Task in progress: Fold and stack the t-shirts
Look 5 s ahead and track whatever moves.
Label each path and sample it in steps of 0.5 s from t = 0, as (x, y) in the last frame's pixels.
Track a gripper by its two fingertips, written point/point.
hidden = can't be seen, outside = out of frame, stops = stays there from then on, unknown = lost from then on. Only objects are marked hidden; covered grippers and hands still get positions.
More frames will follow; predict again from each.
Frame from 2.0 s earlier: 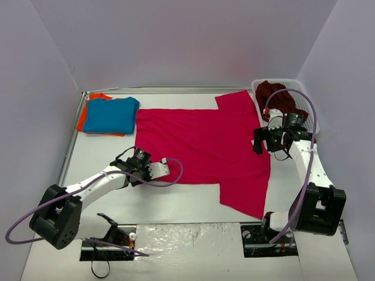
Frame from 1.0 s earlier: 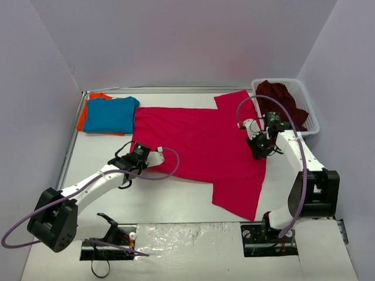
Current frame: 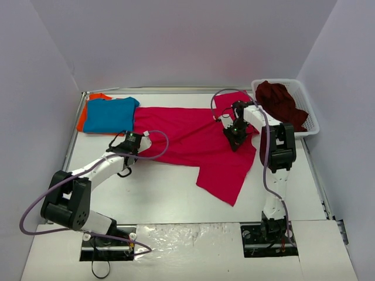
crimson t-shirt: (203, 141) (203, 141) (203, 141) (203, 141) (203, 141) (203, 141) (203, 141) (201, 139) (199, 143) (196, 147) (196, 146)
robot's left gripper: (113, 152)/(113, 152) (113, 149)/(113, 149) (117, 153)/(117, 153) (117, 155)/(117, 155) (118, 156)/(118, 156) (118, 156)/(118, 156) (119, 157)/(119, 157) (120, 157)/(120, 157) (120, 167)/(120, 167) (118, 173)/(118, 173) (121, 175)/(121, 175)
robot's right gripper: (232, 151)/(232, 151) (230, 148)/(234, 144) (233, 188)/(235, 180) (230, 202)/(230, 192) (231, 207)/(232, 197) (230, 209)/(231, 200) (231, 202)/(231, 201) (233, 191)/(233, 191) (246, 191)/(246, 191) (250, 180)/(250, 180) (250, 160)/(250, 160)

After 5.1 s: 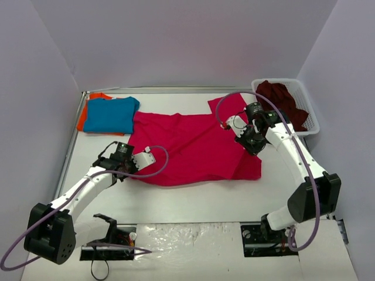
crimson t-shirt: (196, 146) (196, 142) (195, 140) stops
robot's left gripper: (122, 171)/(122, 171) (122, 158)/(122, 158) (123, 149)/(123, 149) (120, 140)/(128, 156) (113, 139)/(125, 154) (105, 143)/(120, 157) (104, 148)/(119, 161) (104, 149)/(119, 162) (103, 150)/(119, 162) (102, 150)/(117, 162) (106, 158)/(120, 171)
robot's right gripper: (250, 155)/(250, 155) (246, 135)/(246, 135) (243, 129)/(243, 129) (239, 129)/(243, 125) (241, 135)/(243, 134) (236, 151)/(236, 151) (226, 159)/(226, 159) (222, 153)/(222, 153) (214, 134)/(215, 134) (212, 135)/(213, 134) (240, 148)/(245, 144)

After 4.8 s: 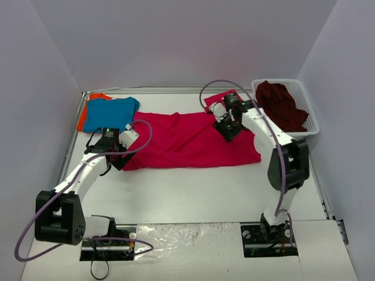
crimson t-shirt: (195, 138) (195, 138) (195, 138) (195, 138) (195, 138) (195, 138) (195, 138) (198, 139) (199, 143) (200, 150) (201, 157)
robot's left gripper: (102, 150)/(118, 163) (110, 164)/(123, 178) (116, 162)/(128, 176) (124, 168)/(126, 171) (123, 170)/(123, 170) (124, 171)/(124, 171) (124, 171)/(124, 171) (121, 170)/(121, 170) (117, 170)/(118, 170) (114, 179)/(114, 179) (113, 182)/(113, 182)
robot's right gripper: (227, 141)/(231, 137) (244, 155)/(249, 152) (246, 153)/(251, 150) (248, 153)/(252, 150) (249, 160)/(254, 156) (257, 164)/(263, 161) (258, 162)/(259, 161) (263, 162)/(263, 162) (269, 163)/(269, 163) (272, 170)/(272, 170) (274, 176)/(274, 176)

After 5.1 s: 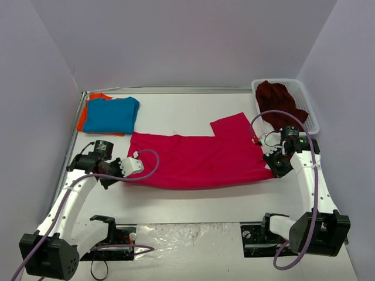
crimson t-shirt: (202, 159) (200, 165) (198, 168) stops
robot's left gripper: (113, 183)/(113, 183) (111, 183)/(113, 190) (110, 175)/(113, 190) (130, 150)/(136, 161) (132, 133)/(135, 142) (130, 146)/(135, 150) (130, 138)/(137, 139) (129, 135)/(136, 135) (130, 140)/(136, 140) (132, 139)/(136, 139) (135, 141)/(135, 141)
robot's right gripper: (274, 177)/(274, 177) (273, 183)/(279, 179) (273, 173)/(281, 166) (259, 145)/(264, 142) (252, 145)/(256, 143) (251, 146)/(254, 145) (250, 148)/(253, 147) (250, 148)/(253, 146) (249, 150)/(252, 148) stops

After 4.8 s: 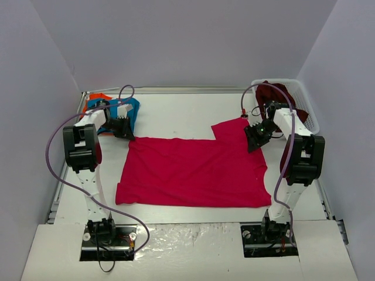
robot's left gripper: (135, 140)/(135, 140) (134, 136)/(134, 136) (131, 127)/(131, 127) (132, 134)/(132, 134) (130, 133)/(130, 133) (128, 134)/(128, 134) (127, 136)/(127, 136) stops
robot's right gripper: (248, 152)/(251, 150) (248, 152)/(251, 151) (250, 141)/(254, 139) (245, 113)/(250, 111) (236, 117)/(242, 114) (239, 120)/(244, 118) (238, 120)/(245, 118) (236, 120)/(243, 117) (231, 121)/(236, 119) (232, 121)/(233, 120) (237, 119)/(237, 119)

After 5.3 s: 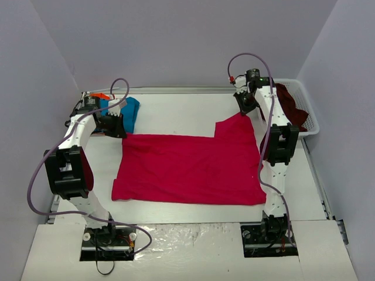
crimson t-shirt: (194, 165) (193, 167) (192, 171) (190, 176) stops
robot's left gripper: (126, 137)/(126, 137) (126, 141)/(126, 141) (124, 146)/(124, 146) (124, 157)/(124, 157) (123, 161)/(124, 162) (121, 167)/(125, 172) (119, 161)/(124, 165) (116, 159)/(123, 163) stops
robot's right gripper: (241, 115)/(241, 115) (246, 123)/(246, 123) (252, 134)/(252, 134) (256, 152)/(256, 152) (255, 166)/(255, 166) (251, 175)/(256, 171) (241, 169)/(245, 167) (238, 169)/(240, 167) (239, 168)/(239, 168) (236, 166)/(236, 166) (232, 184)/(232, 184)

